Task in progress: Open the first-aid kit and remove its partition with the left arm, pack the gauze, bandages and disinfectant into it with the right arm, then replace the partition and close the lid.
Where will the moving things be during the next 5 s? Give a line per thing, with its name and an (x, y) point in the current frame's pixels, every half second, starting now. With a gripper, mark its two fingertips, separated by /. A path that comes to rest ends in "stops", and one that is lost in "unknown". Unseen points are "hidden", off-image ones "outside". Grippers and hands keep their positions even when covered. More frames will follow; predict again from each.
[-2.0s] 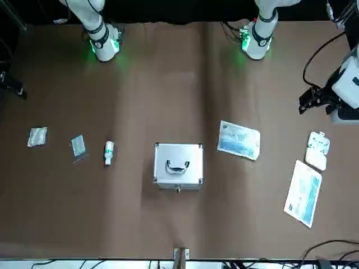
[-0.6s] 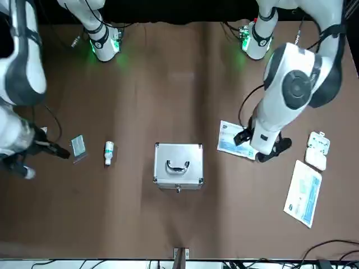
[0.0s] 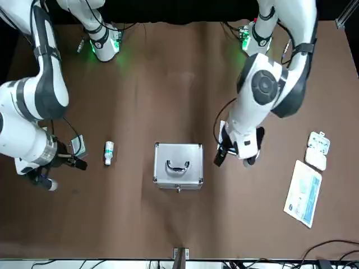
left gripper: (85, 169)/(86, 165) (102, 187)/(105, 181) (118, 204)/(125, 198) (133, 201)/(135, 189) (147, 198)/(146, 180) (156, 194)/(153, 173) (159, 189)/(156, 169) stops
right gripper: (218, 166)/(215, 163) (204, 168)/(201, 165) (191, 169)/(187, 168) (185, 173)/(183, 168) (179, 176)/(180, 169) (176, 177)/(178, 169) (177, 179)/(179, 170) (177, 178)/(179, 170) (177, 177)/(179, 169) (177, 175)/(178, 168) (177, 173)/(178, 166)

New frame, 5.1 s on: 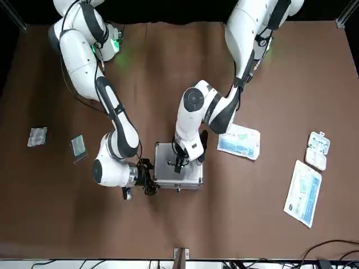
right gripper: (177, 173)/(178, 165) (176, 166)/(178, 160) (177, 164)/(179, 157) (178, 164)/(179, 157) (179, 164)/(180, 157) (179, 161)/(180, 154) (179, 155)/(180, 149) (179, 149)/(180, 143) (178, 144)/(179, 139) (178, 141)/(179, 136) (178, 139)/(179, 134)

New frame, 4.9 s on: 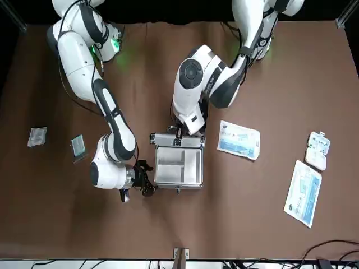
silver first-aid case: (178, 161) (178, 160) (178, 159) (178, 153) stops
left gripper: (157, 188)/(153, 169) (158, 188)/(154, 168) (158, 187)/(155, 168) (159, 188)/(155, 168) (159, 188)/(155, 168) (159, 188)/(155, 168) (157, 189)/(151, 170) (147, 193)/(141, 174) (131, 192)/(135, 184) (114, 178)/(116, 172) (98, 164)/(98, 159)
right gripper: (178, 140)/(179, 134) (177, 137)/(178, 131) (176, 133)/(178, 128) (170, 110)/(167, 108) (169, 110)/(166, 108) (173, 111)/(170, 109) (181, 122)/(176, 120) (180, 131)/(175, 127) (178, 142)/(173, 139) (179, 151)/(173, 148) (179, 160)/(173, 157)

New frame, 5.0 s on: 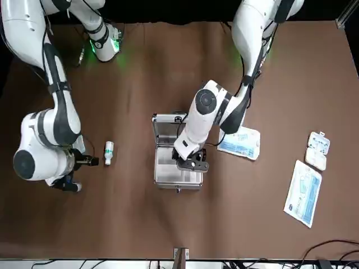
left gripper: (98, 164)/(98, 159) (108, 158)/(108, 155) (112, 155)/(112, 151) (114, 152)/(112, 149) (115, 150)/(109, 148) stops
right gripper: (179, 160)/(173, 157) (181, 161)/(172, 158) (183, 162)/(172, 160) (184, 163)/(173, 162) (184, 163)/(173, 162) (184, 162)/(175, 161) (183, 162)/(179, 161) stops

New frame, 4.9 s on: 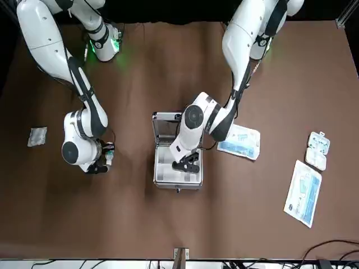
white partition tray: (178, 164) (178, 164) (178, 162) (183, 163) (201, 173) (224, 185) (235, 192) (239, 196) (238, 197) stops
small white disinfectant bottle: (109, 154) (108, 156) (108, 157) (108, 158) (107, 161) (108, 166) (118, 169) (131, 170) (146, 170) (162, 170) (168, 170)
left gripper: (114, 149)/(107, 147) (113, 150)/(106, 149) (112, 151)/(105, 149) (112, 151)/(105, 150) (112, 154)/(105, 153) (115, 159)/(107, 157) (125, 162)/(117, 160) (137, 163)/(130, 161) (152, 161)/(145, 159) (167, 160)/(160, 158) (174, 159)/(167, 157)
right gripper: (183, 160)/(180, 159) (183, 160)/(180, 159) (183, 157)/(180, 156) (189, 157)/(186, 157) (207, 166)/(205, 165) (230, 178)/(227, 178) (240, 187)/(237, 186) (244, 192)/(240, 191) (243, 193)/(239, 192) (243, 195)/(237, 194) (248, 193)/(242, 189)

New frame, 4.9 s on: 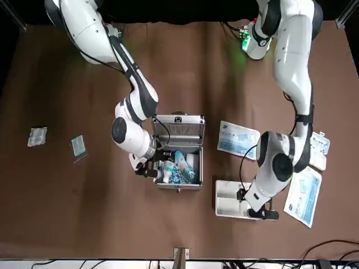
left gripper: (174, 158)/(167, 156) (174, 161)/(167, 157) (157, 172)/(155, 168) (128, 175)/(128, 171) (102, 164)/(100, 161) (81, 154)/(77, 152) (81, 151)/(77, 148) (83, 151)/(75, 143) (85, 151)/(74, 140) (85, 152)/(80, 146) (89, 156)/(87, 152)
right gripper: (245, 197)/(238, 195) (256, 180)/(252, 174) (268, 157)/(265, 148) (269, 150)/(267, 142) stops

